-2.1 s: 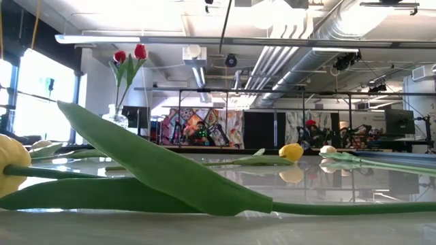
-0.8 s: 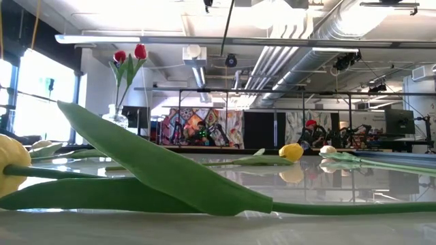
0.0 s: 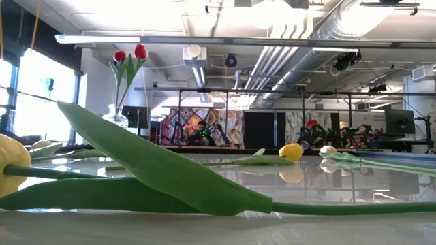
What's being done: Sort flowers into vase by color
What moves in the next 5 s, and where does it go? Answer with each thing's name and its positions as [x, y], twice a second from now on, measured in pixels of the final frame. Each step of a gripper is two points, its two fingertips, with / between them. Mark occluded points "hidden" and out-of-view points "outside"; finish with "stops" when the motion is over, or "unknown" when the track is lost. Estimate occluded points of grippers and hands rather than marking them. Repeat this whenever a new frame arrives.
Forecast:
red tulip: [217, 18] hidden hidden hidden hidden hidden hidden hidden hidden hidden [238, 29]

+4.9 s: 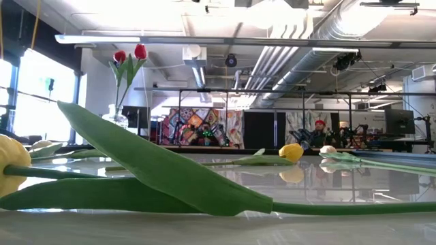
red tulip: [238, 29] [238, 32] [238, 35] [240, 37] [237, 36] [235, 35] [231, 32] [223, 30] [215, 30] [205, 23] [185, 5]
robot's left gripper: outside outside outside outside [247, 3]/outside outside outside outside outside outside outside

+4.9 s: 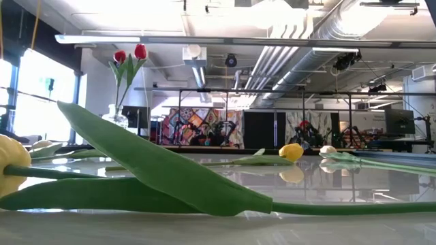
red tulip: [185, 5] hidden hidden hidden hidden [168, 8] [142, 11] [127, 22] [127, 35] [125, 43] [125, 45]
robot's left gripper: outside outside outside outside outside outside outside outside [134, 25]/[134, 25] [129, 47]/[129, 47] [129, 48]/[129, 48]

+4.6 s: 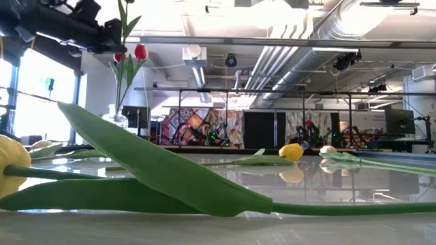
red tulip: [125, 45] [125, 45] [125, 45] [124, 56] [122, 75] [121, 85] stops
robot's left gripper: [128, 51]/[128, 51] [129, 49]/[129, 49] [129, 45]/[129, 45] [128, 63]/[128, 63] [123, 82]/[124, 82] [118, 82]/[126, 80] [113, 58]/[123, 58] [131, 34]/[136, 26] outside outside outside

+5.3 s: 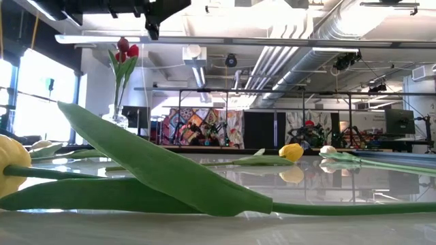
red tulip: [79, 155] [79, 155] [79, 155] [79, 155] [79, 155] [79, 155] [79, 155] [79, 155] [81, 150] [99, 122] [127, 81]
robot's left gripper: [191, 2]/outside [191, 15]/[190, 1] [145, 99]/[149, 93] [113, 119]/[114, 118] [111, 120]/[111, 120] [95, 126]/[95, 126] [96, 133]/[99, 132] [99, 154]/[105, 154] [101, 155]/[101, 155] [136, 112]/[136, 112] [155, 74]/[155, 74]

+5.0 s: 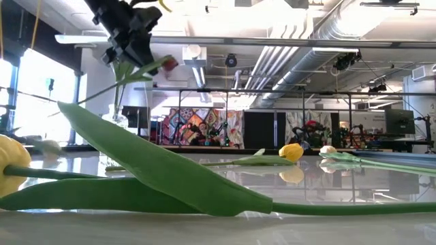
red tulip: [127, 81] [125, 59] [135, 37] [135, 22] [129, 23] [131, 35] [128, 54] [126, 71] [126, 78] [127, 81] [127, 84]
robot's left gripper: [155, 74]/[155, 74] [161, 45]/[161, 45] [163, 5]/[163, 5] outside outside [141, 10]/[141, 10] [139, 29]/[139, 29] [137, 49]/[138, 49] [130, 63]/[138, 60] [127, 56]/[135, 54] [141, 63]/[147, 56]

